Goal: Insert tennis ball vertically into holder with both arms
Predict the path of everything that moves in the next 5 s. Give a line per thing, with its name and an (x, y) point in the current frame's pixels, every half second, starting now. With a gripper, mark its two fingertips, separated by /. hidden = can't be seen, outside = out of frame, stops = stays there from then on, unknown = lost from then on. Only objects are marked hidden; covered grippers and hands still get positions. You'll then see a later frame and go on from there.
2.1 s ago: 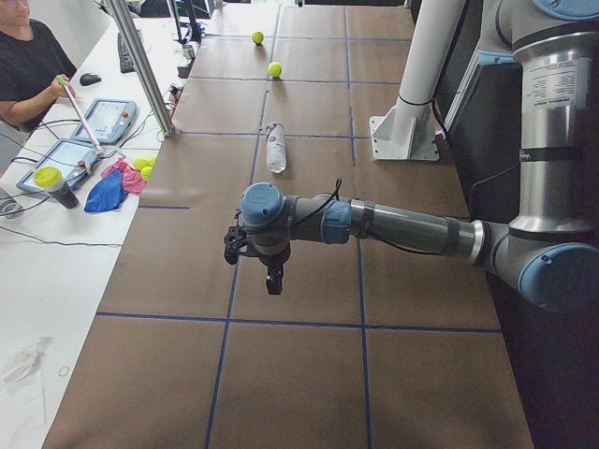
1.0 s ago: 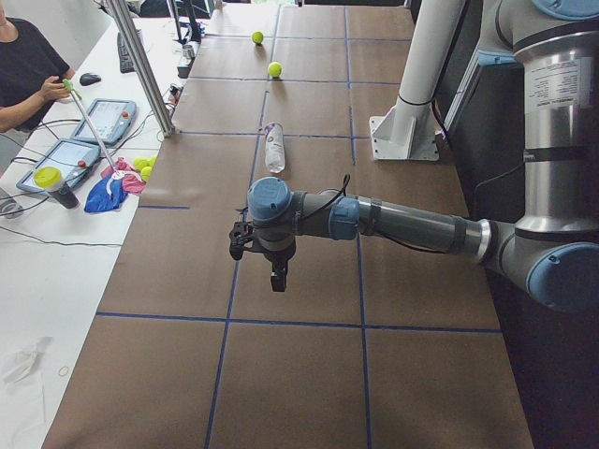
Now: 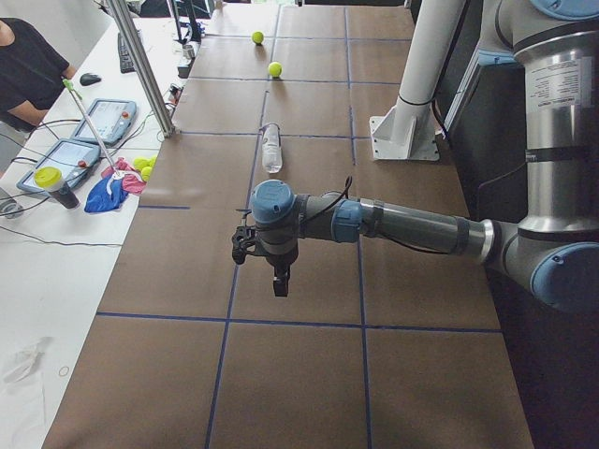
robot's left gripper: (284, 290)/(287, 259) (272, 252)/(286, 227) (268, 179)/(288, 163) (276, 137)/(298, 127) (271, 122)/(293, 116) (269, 123)/(291, 122) (264, 126)/(285, 126) (263, 129)/(284, 130) (264, 132)/(285, 134) (263, 134)/(284, 136) (261, 137)/(281, 139)

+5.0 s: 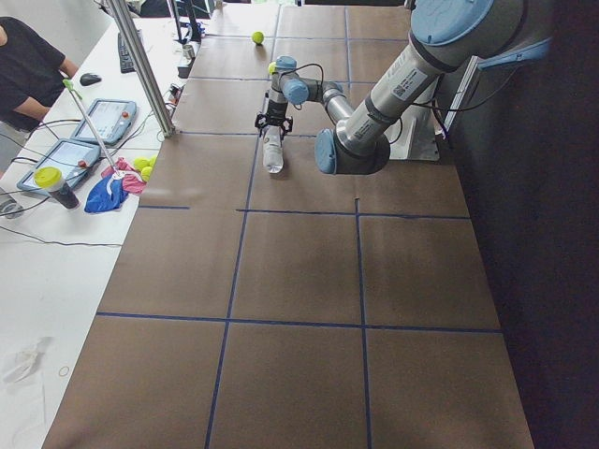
clear tennis ball can: (272, 149) (269, 136) (266, 124) (269, 117) (273, 110) (277, 103) (281, 104) (284, 106) (288, 109) stops
robot's left gripper: (261, 137)/(281, 140) (261, 137)/(277, 140) (256, 113)/(272, 117) (251, 94)/(267, 93) (255, 82)/(269, 75) (265, 92)/(277, 83) (267, 99)/(279, 90) (273, 99)/(285, 90) (277, 100)/(288, 92) stops
robot's right gripper: (301, 5)/outside (301, 5)/outside (301, 4)/outside (301, 4)/outside (297, 5)/outside (291, 22)/(289, 18) (281, 37)/(280, 31) (277, 46)/(276, 38) (279, 53)/(278, 44) (279, 62)/(277, 53) (275, 69)/(273, 59)

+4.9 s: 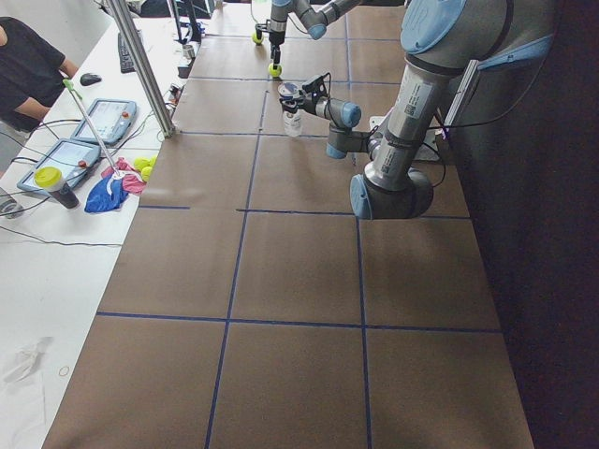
yellow tennis ball: (274, 69) (274, 69) (274, 69) (273, 68) (276, 68) (282, 70) (288, 72) (291, 90) (293, 114) (294, 131) (294, 131)
robot's right gripper: (275, 68)/(273, 58) (275, 72)/(273, 61) (275, 74)/(273, 63) (274, 73)/(272, 64) (271, 67)/(269, 59) (274, 64)/(275, 59) (286, 74)/(288, 71) (288, 81)/(290, 78) (288, 83)/(291, 79) (288, 83)/(291, 78) (278, 74)/(281, 67)

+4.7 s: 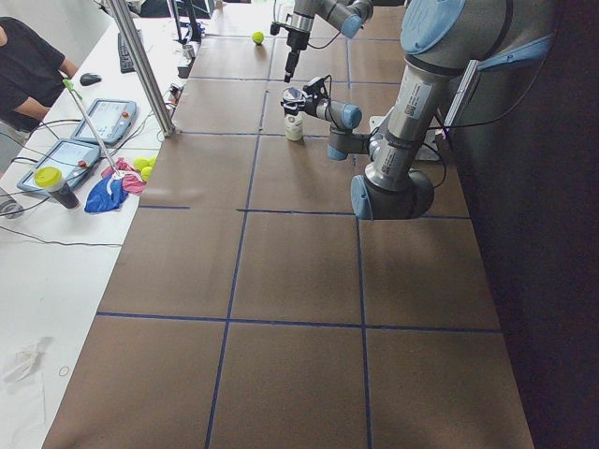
robot's right gripper: (286, 81)/(289, 76) (272, 65)/(274, 57) (261, 49)/(261, 37) (252, 36)/(251, 23) (253, 31)/(252, 18) (253, 34)/(253, 20) (258, 41)/(257, 28) (261, 44)/(259, 32) (256, 41)/(254, 31) (255, 36)/(253, 28) (263, 46)/(262, 41)

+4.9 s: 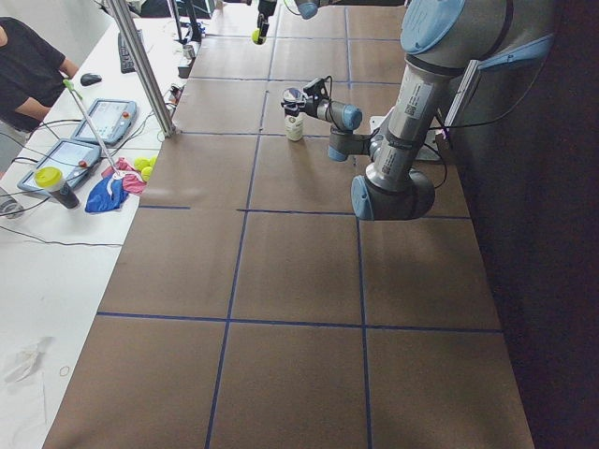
yellow tennis ball: (258, 37) (275, 53) (288, 68) (293, 76) (294, 85) (294, 94) (294, 103) (294, 111) (294, 117) hidden hidden
robot's left gripper: (281, 104)/(295, 94) (282, 104)/(295, 94) (282, 103)/(295, 94) (282, 103)/(295, 94) (282, 103)/(295, 94) (282, 104)/(295, 95) (282, 104)/(295, 94) (281, 101)/(296, 90) (281, 80)/(297, 69) (263, 66)/(279, 53) (234, 100)/(250, 86)
robot's right gripper: (260, 42)/(259, 36) (276, 57)/(277, 54) (290, 75)/(292, 73) (294, 85)/(296, 82) (293, 87)/(295, 83) (292, 87)/(295, 82) (291, 85)/(294, 80) (281, 72)/(285, 67) (275, 60)/(277, 54) (273, 51)/(273, 43) (274, 38)/(272, 29)

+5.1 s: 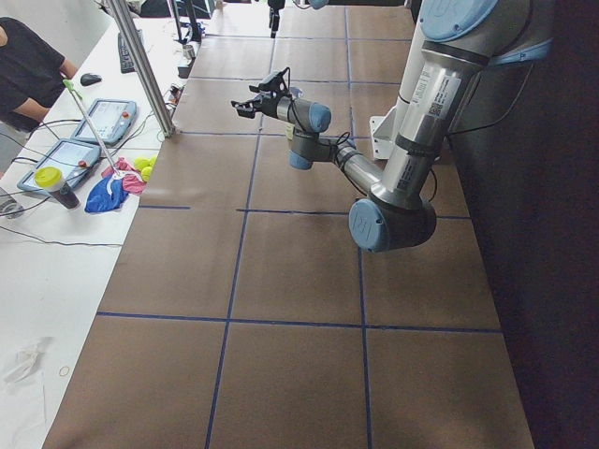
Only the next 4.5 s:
robot's left gripper: (232, 104)/(248, 90) (207, 153)/(223, 137) (196, 220)/(212, 197) (209, 286)/(222, 258) (223, 308)/(233, 277) (233, 309)/(239, 276) (250, 323)/(253, 289) (262, 327)/(265, 294) (267, 320)/(269, 287) (267, 319)/(269, 285)
robot's right gripper: (273, 37)/(272, 27) (272, 23)/(269, 13) (274, 8)/outside (287, 6)/outside (293, 8)/(293, 0) stops

